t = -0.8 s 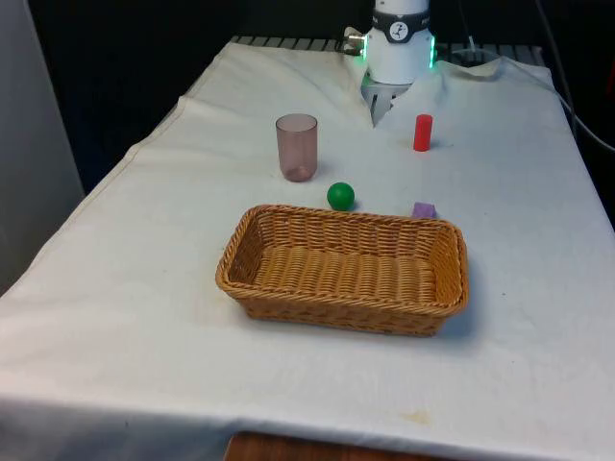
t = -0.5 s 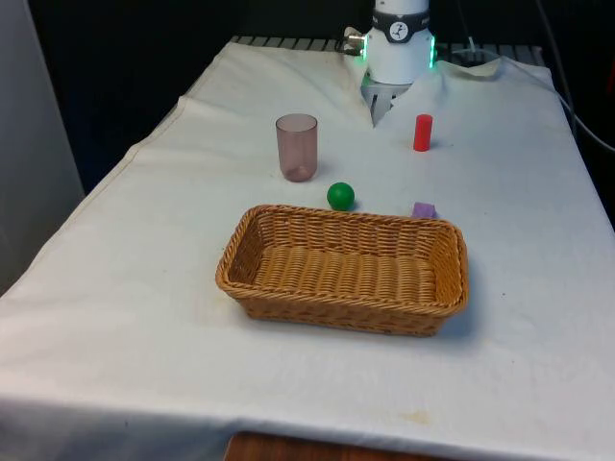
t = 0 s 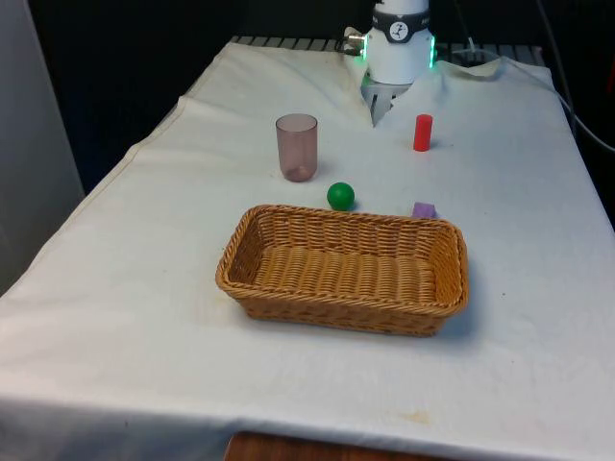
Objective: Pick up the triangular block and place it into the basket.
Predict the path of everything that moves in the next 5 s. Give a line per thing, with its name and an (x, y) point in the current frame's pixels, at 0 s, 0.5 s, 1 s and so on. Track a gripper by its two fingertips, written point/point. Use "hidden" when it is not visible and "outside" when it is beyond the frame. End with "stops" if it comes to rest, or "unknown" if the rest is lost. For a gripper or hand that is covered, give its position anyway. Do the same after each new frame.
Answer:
purple triangular block: (423, 215) (423, 215) (423, 215) (423, 215) (423, 215) (423, 215) (423, 215) (423, 215) (425, 210) (429, 202) (430, 194)
black two-finger gripper: outside (391, 21)/(471, 22) (410, 57)/(486, 60) (409, 92)/(482, 96) (408, 127)/(478, 132) (406, 162)/(474, 168) (408, 182)/(463, 186) (410, 201)/(452, 205) (413, 203)/(447, 207) (416, 195)/(446, 198) (416, 187)/(443, 190)

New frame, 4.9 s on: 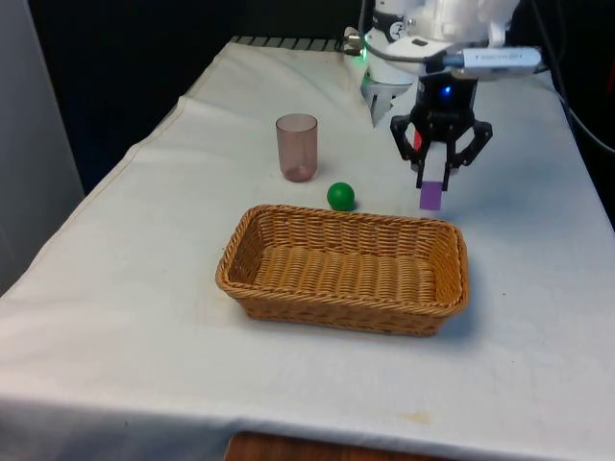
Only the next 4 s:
purple triangular block: (431, 195) (422, 188) (413, 182) (400, 184) (374, 218) (344, 257) (331, 271) stops
black two-finger gripper: (418, 188)/(445, 191) (409, 181)/(437, 185) (399, 175)/(428, 178) (387, 176)/(417, 180) (360, 208)/(390, 214) (332, 248)/(360, 255) (320, 245)/(374, 259) (315, 223)/(382, 239) (311, 195)/(388, 212)

